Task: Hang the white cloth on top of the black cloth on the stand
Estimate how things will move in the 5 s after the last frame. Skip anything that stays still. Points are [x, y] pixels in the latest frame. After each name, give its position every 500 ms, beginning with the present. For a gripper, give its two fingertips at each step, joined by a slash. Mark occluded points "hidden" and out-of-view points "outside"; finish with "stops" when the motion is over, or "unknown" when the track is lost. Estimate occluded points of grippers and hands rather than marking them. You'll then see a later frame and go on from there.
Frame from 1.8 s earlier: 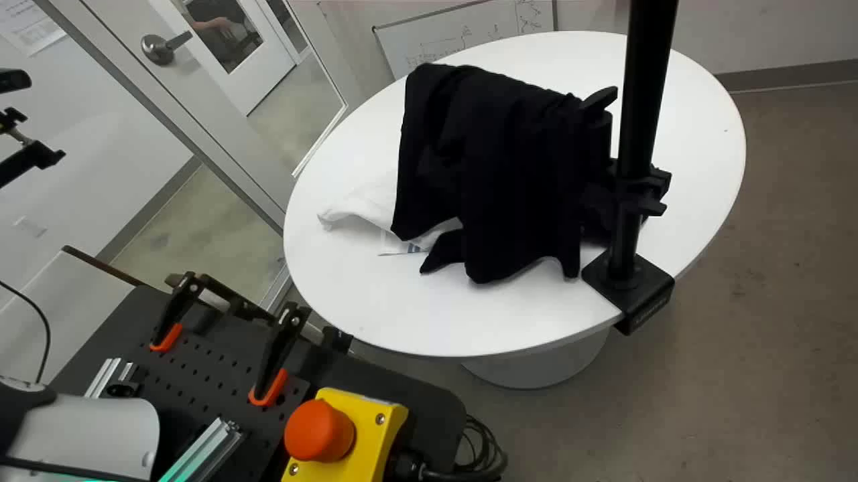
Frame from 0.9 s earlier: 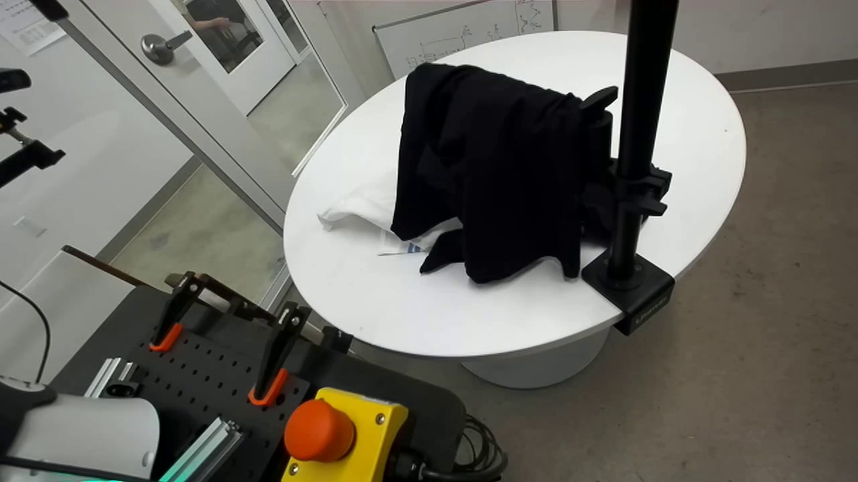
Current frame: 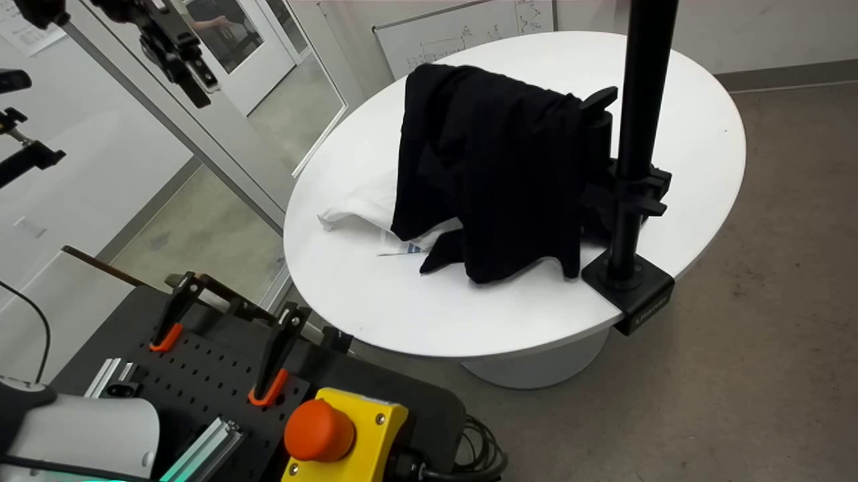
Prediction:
white cloth with blue stripes: [390, 214] [390, 214] [390, 214] [390, 214] [390, 214] [390, 214] [391, 214] [392, 214] [392, 214] [394, 211] [387, 196]
gripper: [218, 89]/[208, 104] [260, 114]/[254, 129] [289, 134]/[286, 146] [292, 134]/[290, 145] [331, 136]/[325, 144] [352, 148]/[337, 157] [371, 174]/[351, 184] [377, 187]/[358, 196] [378, 200]/[371, 203] [378, 199]/[378, 200] [368, 167]/[367, 167]

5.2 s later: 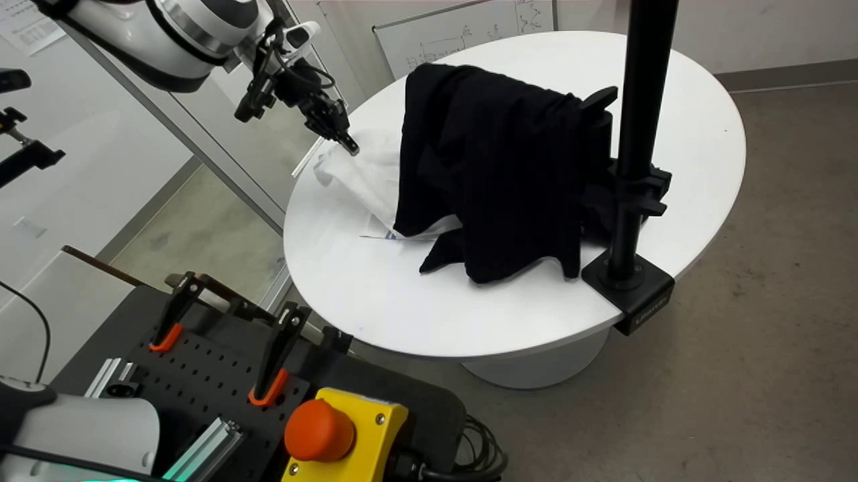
white cloth with blue stripes: [382, 186] [367, 165] [357, 135] [344, 104] [333, 64] [354, 48] [403, 34] [449, 14] [489, 3] [536, 6] [534, 13]
gripper: [357, 153]/[356, 153] [336, 120]/[335, 121] [321, 72]/[320, 73] [291, 30]/[290, 30] outside outside outside outside outside outside outside

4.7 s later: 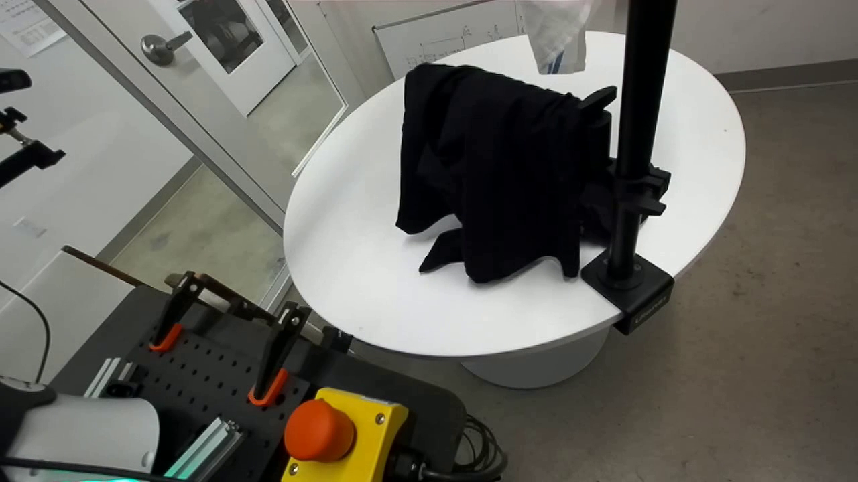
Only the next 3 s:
white cloth with blue stripes: [552, 7] [525, 16] [498, 25] [472, 32] [449, 34] [438, 55] [485, 127]
gripper: outside outside outside outside outside outside [314, 9]/[349, 15]

